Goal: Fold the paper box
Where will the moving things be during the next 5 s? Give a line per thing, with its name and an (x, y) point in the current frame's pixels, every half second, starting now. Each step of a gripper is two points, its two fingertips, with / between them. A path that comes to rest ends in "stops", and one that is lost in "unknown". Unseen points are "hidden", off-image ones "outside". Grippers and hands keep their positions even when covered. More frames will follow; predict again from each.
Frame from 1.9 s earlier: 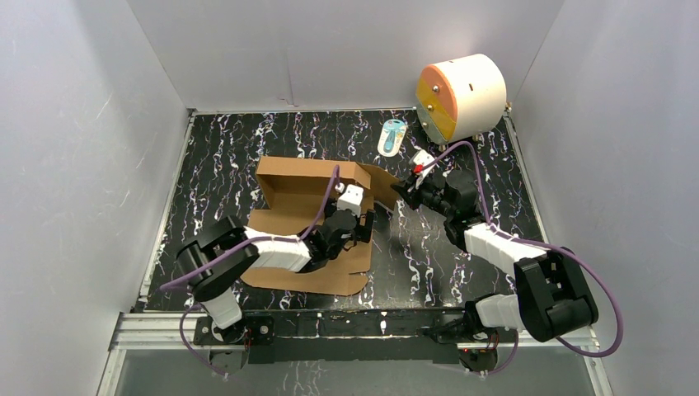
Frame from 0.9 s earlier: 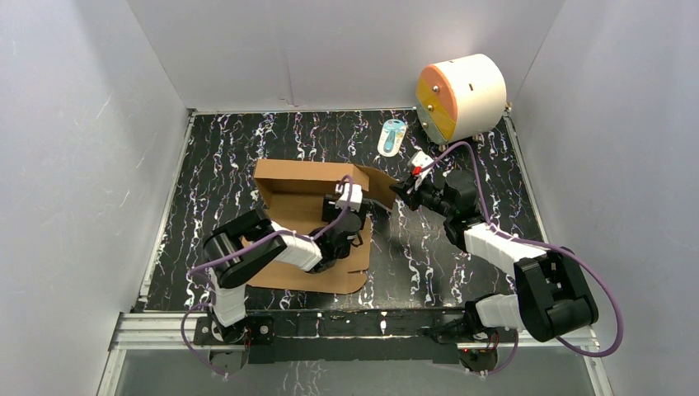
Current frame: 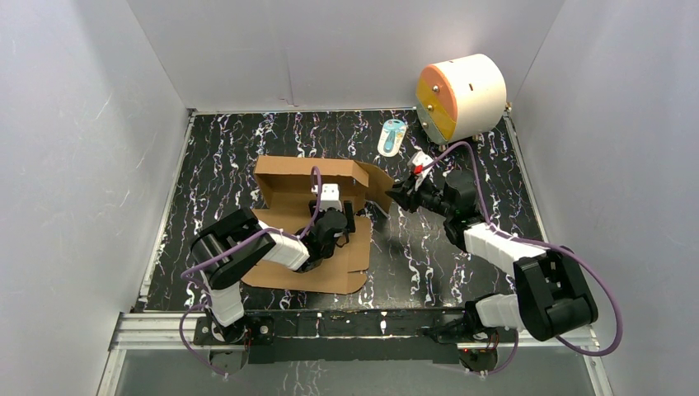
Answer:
robot's left gripper: (329, 209)/(349, 209) (332, 212)/(354, 213) (335, 208)/(361, 212) (339, 201)/(361, 204) (332, 206)/(349, 207) (331, 207)/(348, 207) (331, 208)/(349, 208) (332, 209)/(350, 209) (324, 211)/(344, 211) (311, 200)/(335, 199) (293, 159)/(326, 160)
robot's right gripper: (386, 190)/(389, 185) (380, 194)/(383, 190) (377, 195)/(380, 191) (377, 197)/(379, 193) (391, 178)/(397, 172) (394, 181)/(401, 177) (372, 192)/(376, 186) (362, 201)/(365, 195) (357, 202)/(360, 196) stops

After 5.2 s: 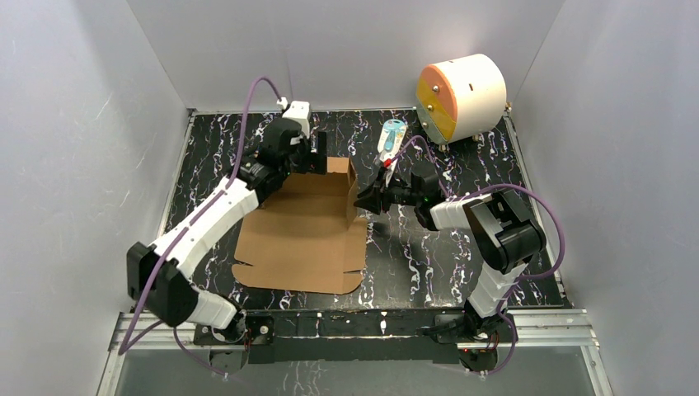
brown cardboard box: (301, 224) (301, 224) (303, 224) (306, 222) (309, 220) (309, 217) (310, 216) (312, 217) (313, 217) (314, 220) (326, 225)
robot's left gripper: (292, 153)/(325, 157) (299, 155)/(329, 165) (303, 157)/(332, 166) (306, 157)/(335, 167) (306, 157)/(335, 166) (286, 127)/(316, 131) (301, 142)/(325, 143) (306, 151)/(328, 149) (312, 154)/(331, 150) (316, 156)/(333, 151) (318, 158)/(333, 152)
robot's right gripper: (354, 202)/(357, 195) (351, 201)/(355, 192) (344, 197)/(350, 188) (343, 189)/(350, 180) (341, 183)/(348, 175) (337, 179)/(344, 171) (333, 181)/(340, 170) (331, 179)/(339, 167) (329, 174)/(335, 163) (327, 173)/(331, 165) (331, 166)/(333, 163)

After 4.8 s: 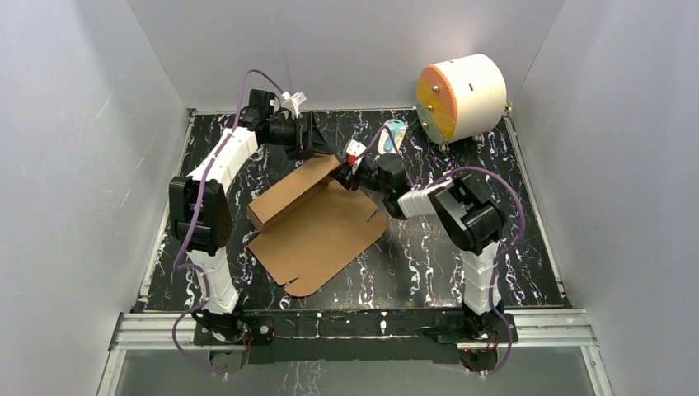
brown cardboard box: (316, 222) (340, 229) (342, 237) (344, 241) (345, 239) stops
robot's left gripper: (317, 158)/(333, 153) (319, 166)/(334, 158) (319, 176)/(334, 168) (326, 181)/(340, 174) (325, 180)/(339, 174) (325, 180)/(338, 173) (324, 177)/(339, 171) (305, 167)/(327, 162) (301, 163)/(324, 158) (313, 165)/(332, 160) (320, 166)/(334, 162)
robot's right gripper: (328, 172)/(331, 166) (339, 165)/(340, 163) (351, 183)/(352, 182) (347, 182)/(350, 180) (343, 181)/(347, 178) (345, 177)/(346, 176) (343, 175)/(346, 173) (340, 176)/(351, 168) (339, 183)/(350, 174) (343, 181)/(347, 175) (338, 179)/(341, 174)

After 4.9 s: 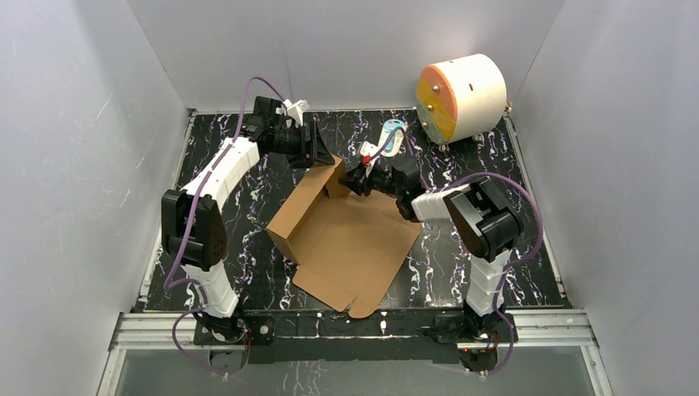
robot's left gripper: (319, 166)/(334, 161) (324, 167)/(336, 163) (327, 170)/(338, 166) (328, 171)/(338, 166) (323, 167)/(335, 161) (324, 164)/(336, 159) (323, 163)/(336, 159) (316, 167)/(335, 163) (293, 159)/(318, 158) (290, 158)/(321, 162) (296, 152)/(320, 147)
robot's right gripper: (339, 179)/(341, 173) (343, 179)/(345, 172) (342, 179)/(343, 173) (341, 172)/(341, 172) (339, 168)/(339, 168) (343, 167)/(343, 167) (342, 168)/(343, 167) (340, 176)/(349, 171) (341, 178)/(363, 165) (349, 181)/(372, 167) (339, 178)/(358, 165)

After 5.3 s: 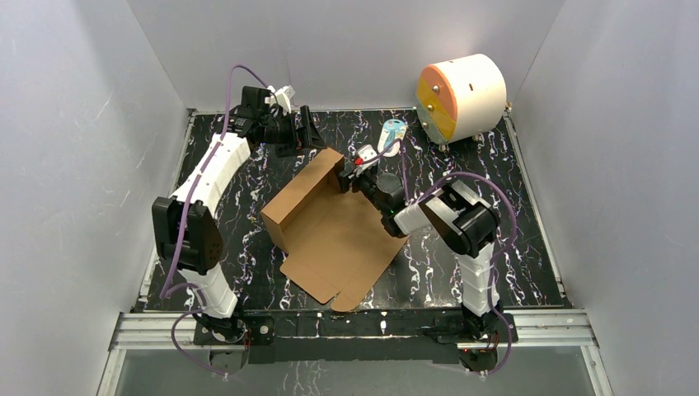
brown cardboard box: (332, 228) (334, 224) (337, 220) (336, 218) (334, 218) (334, 218) (334, 218) (334, 216) (334, 215) (321, 203) (312, 203)
robot's left gripper: (305, 152)/(326, 145) (314, 155)/(332, 146) (318, 160)/(333, 151) (318, 161)/(333, 150) (303, 152)/(323, 144) (289, 148)/(319, 149) (304, 157)/(334, 172) (302, 157)/(321, 172) (296, 160)/(304, 165) (267, 162)/(275, 163) (267, 204)/(277, 202)
robot's right gripper: (335, 168)/(352, 156) (334, 163)/(343, 158) (339, 156)/(342, 154) (335, 157)/(342, 153) (335, 164)/(348, 157) (344, 171)/(367, 160) (375, 196)/(400, 187) (392, 199)/(419, 193) (398, 200)/(426, 194) (403, 198)/(431, 191) (397, 180)/(426, 170)

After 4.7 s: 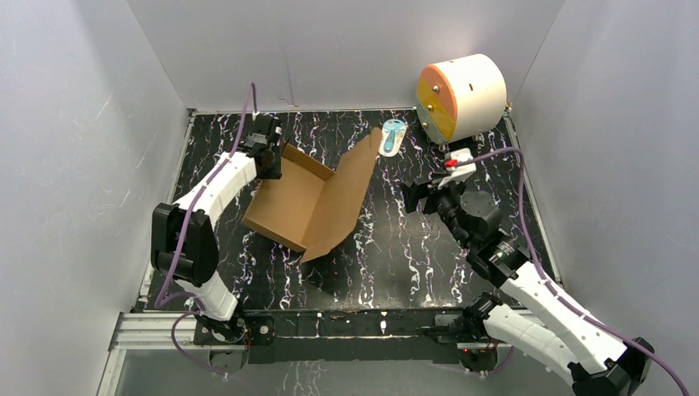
brown cardboard box: (312, 197) (311, 208) (321, 211) (342, 208) (340, 207) (339, 207) stops
robot's left gripper: (263, 176)/(272, 176) (273, 217)/(285, 212) (285, 231)/(299, 219) (313, 233)/(328, 220) (278, 192)/(295, 180) (288, 188)/(301, 178) (281, 189)/(297, 179) (242, 186)/(268, 177) (218, 190)/(249, 179) (212, 188)/(244, 177) (217, 177)/(251, 172)
robot's right gripper: (402, 182)/(432, 173) (390, 183)/(419, 171) (382, 191)/(408, 178) (383, 192)/(409, 177) (388, 192)/(414, 176) (389, 206)/(414, 192) (381, 180)/(404, 159) (341, 190)/(361, 165) (339, 185)/(347, 171) (338, 182)/(338, 182) (347, 167)/(347, 167)

